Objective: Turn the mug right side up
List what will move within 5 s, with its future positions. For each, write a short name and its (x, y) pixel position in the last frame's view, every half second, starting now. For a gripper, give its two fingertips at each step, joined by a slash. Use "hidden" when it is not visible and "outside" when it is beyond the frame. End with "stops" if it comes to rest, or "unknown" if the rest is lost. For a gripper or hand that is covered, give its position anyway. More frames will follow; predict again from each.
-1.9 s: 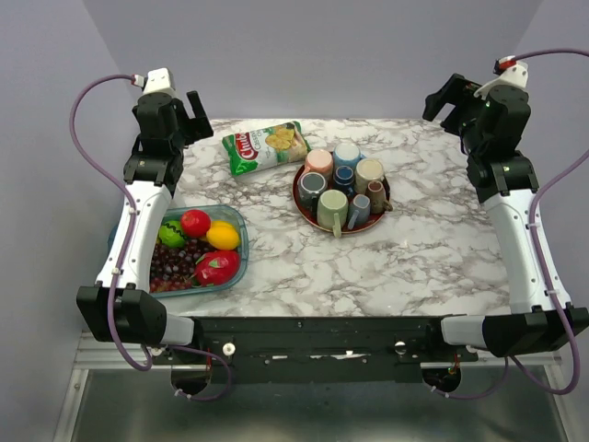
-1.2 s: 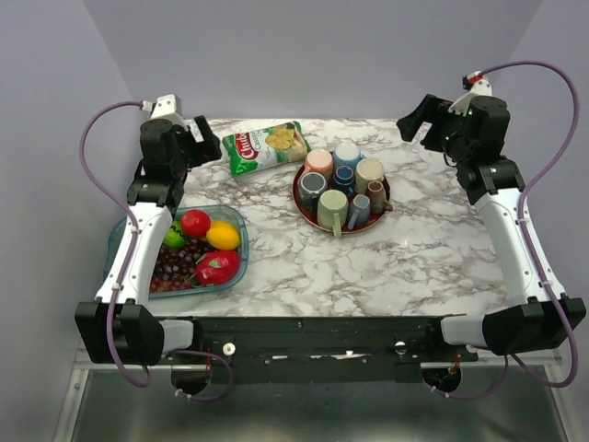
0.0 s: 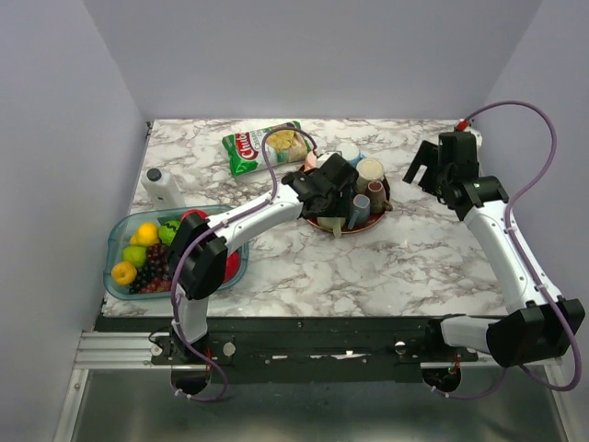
light green mug: (332, 210) (332, 210) (332, 210) (332, 210) (331, 204) (326, 157) (343, 117) (360, 98) (361, 93) (357, 98) (388, 81)
robot's left gripper: (321, 212)/(345, 213) (328, 221)/(346, 220) (332, 219)/(338, 218) (334, 219)/(336, 219) (332, 213)/(335, 213) (326, 171)/(329, 170) (341, 125)/(342, 124) (350, 113)/(350, 111) (350, 113)/(350, 112) (347, 124)/(354, 116) (314, 122)/(338, 122)
robot's right gripper: (410, 174)/(440, 187) (411, 184)/(442, 197) (410, 189)/(441, 201) (410, 190)/(441, 202) (408, 190)/(439, 201) (398, 180)/(427, 191) (362, 146)/(378, 156) (364, 116)/(366, 125) (356, 119)/(355, 123) (354, 124)/(354, 125) (375, 106)/(377, 107)

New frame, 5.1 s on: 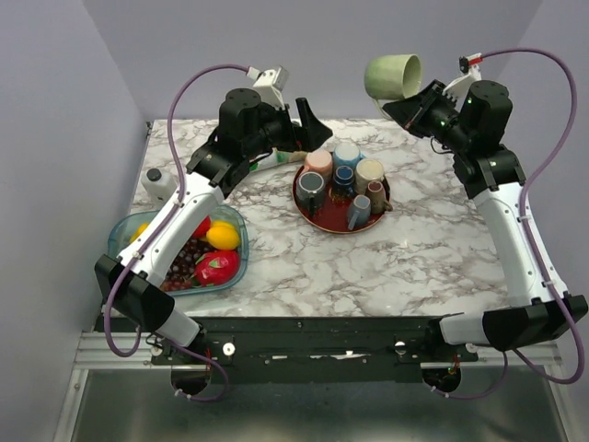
light green mug: (393, 78) (416, 144) (413, 165) (412, 176) stops
dark grey mug: (311, 190) (311, 190) (311, 190) (311, 190) (311, 190) (311, 190) hidden hidden hidden hidden (328, 149)
robot's left gripper: (304, 129)/(330, 131) (274, 159)/(303, 163) (275, 175)/(303, 179) (275, 186)/(303, 189) (274, 189)/(302, 191) (294, 199)/(320, 203) (303, 203)/(320, 204) (304, 205)/(314, 205) (310, 202)/(312, 202) (309, 204)/(311, 204) (318, 165)/(320, 164)
robot's right gripper: (388, 106)/(389, 107) (418, 163)/(421, 164) (415, 184)/(417, 185) (415, 191)/(417, 191) (406, 187)/(431, 190) (403, 184)/(427, 194) (402, 191)/(425, 200) (403, 190)/(427, 199) (403, 190)/(427, 199) (400, 189)/(428, 200) (385, 171)/(408, 180)

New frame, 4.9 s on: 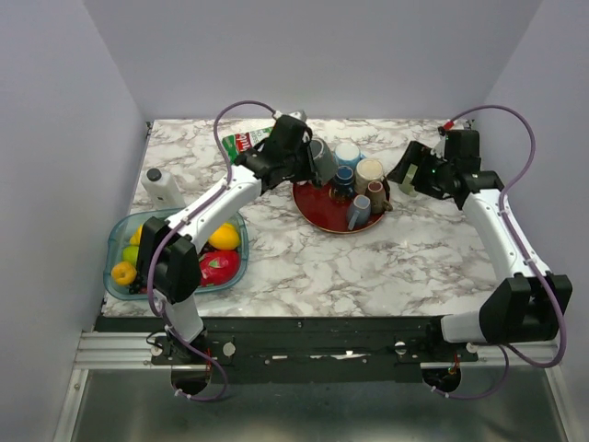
dark grey mug: (321, 161) (357, 99) (380, 90) (382, 90) (380, 91) (383, 88) (418, 99) (459, 147) (457, 173) (447, 177) (445, 176)
robot's left gripper: (315, 173)/(317, 173) (351, 109)/(352, 108) (371, 110)/(371, 109) (375, 112)/(375, 111) (372, 114)/(372, 114) (369, 121)/(373, 116) (343, 140)/(362, 138) (321, 160)/(345, 163) (315, 164)/(340, 170) (313, 171)/(338, 178) (313, 179)/(338, 186)
robot's right gripper: (389, 176)/(414, 187) (371, 141)/(378, 148) (375, 121)/(373, 127) (375, 118)/(373, 121) (373, 121)/(372, 123) (378, 117)/(378, 119) (406, 125)/(409, 127) (461, 166)/(466, 168) (452, 189)/(456, 191) (443, 194)/(447, 195) (436, 188)/(449, 192)

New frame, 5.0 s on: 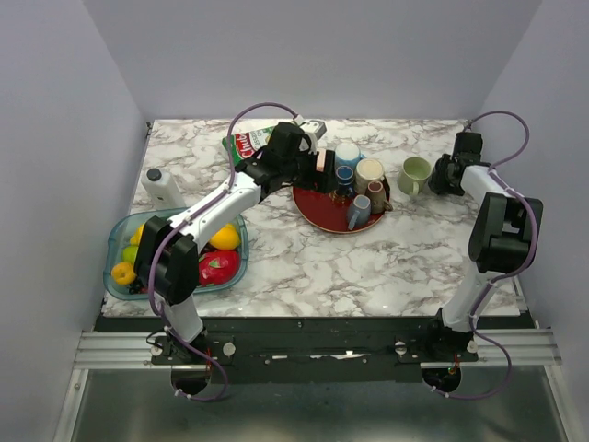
blue-grey patterned mug: (359, 211) (359, 211) (359, 211) (359, 211) (358, 210) (356, 207) (352, 166) (360, 155) (366, 174) (364, 173) (365, 168)
robot's left gripper: (313, 179)/(338, 186) (330, 200)/(353, 212) (344, 205)/(363, 218) (343, 212)/(359, 221) (349, 217)/(356, 221) (350, 216)/(351, 217) (349, 182)/(350, 183) (357, 169)/(357, 169) (364, 192)/(364, 192) (361, 191)/(362, 191) (356, 189)/(368, 199)
robot's right gripper: (436, 188)/(449, 192) (441, 173)/(464, 185) (440, 167)/(463, 182) (436, 168)/(457, 182) (437, 165)/(458, 180) (434, 167)/(454, 181) (398, 192)/(413, 203) (362, 192)/(366, 191) (366, 199)/(366, 194) (356, 200)/(355, 200) (357, 196)/(356, 196)

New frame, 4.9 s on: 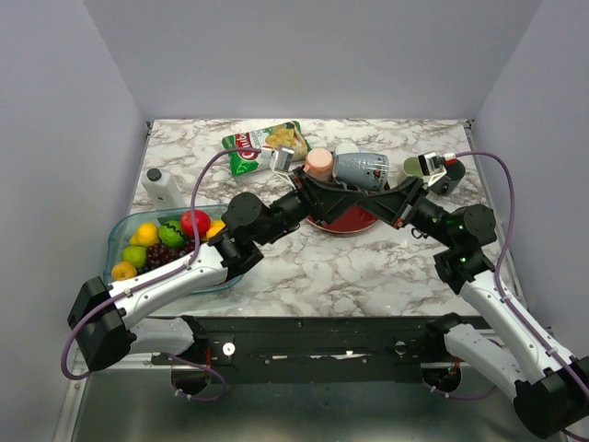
blue-grey patterned mug: (361, 171) (396, 147) (455, 170) hidden hidden hidden (457, 203) hidden hidden hidden hidden
robot's left gripper: (357, 188)/(364, 194) (327, 195)/(350, 203) (300, 212)/(328, 220) (306, 221)/(333, 231) (309, 227)/(336, 236) (315, 223)/(342, 232) (316, 207)/(344, 216) (290, 176)/(315, 186) (299, 168)/(319, 181) (303, 173)/(313, 179) (307, 172)/(314, 176)
robot's right gripper: (356, 197)/(355, 197) (380, 172)/(381, 172) (444, 185)/(447, 187) (453, 215)/(457, 216) (452, 221)/(455, 222) (442, 217)/(465, 225) (448, 197)/(475, 210) (429, 196)/(453, 206) (416, 206)/(436, 214) stops

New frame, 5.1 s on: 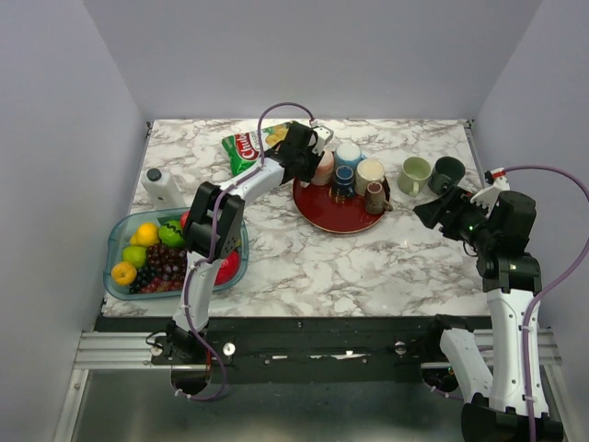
pink mug: (319, 168) (318, 174) (331, 152) (344, 150) (343, 149) (344, 150) (348, 149) (400, 160) (432, 197) (429, 212) (424, 213)
robot's left gripper: (309, 172)/(314, 175) (308, 181)/(308, 181) (316, 171)/(316, 171) (341, 171)/(341, 171) (337, 171)/(337, 171) (338, 173)/(338, 173) (343, 173)/(343, 173) (331, 197)/(348, 203) (309, 210)/(332, 217) (308, 213)/(331, 220) (310, 217)/(334, 223)
robot's right gripper: (417, 207)/(437, 215) (414, 207)/(437, 216) (391, 216)/(406, 219) (345, 207)/(353, 200) (352, 182)/(356, 176) (345, 178)/(347, 176) (350, 174)/(350, 174) (398, 182)/(400, 182) (433, 220)/(435, 221) (430, 232)/(433, 232) (424, 226)/(427, 227)

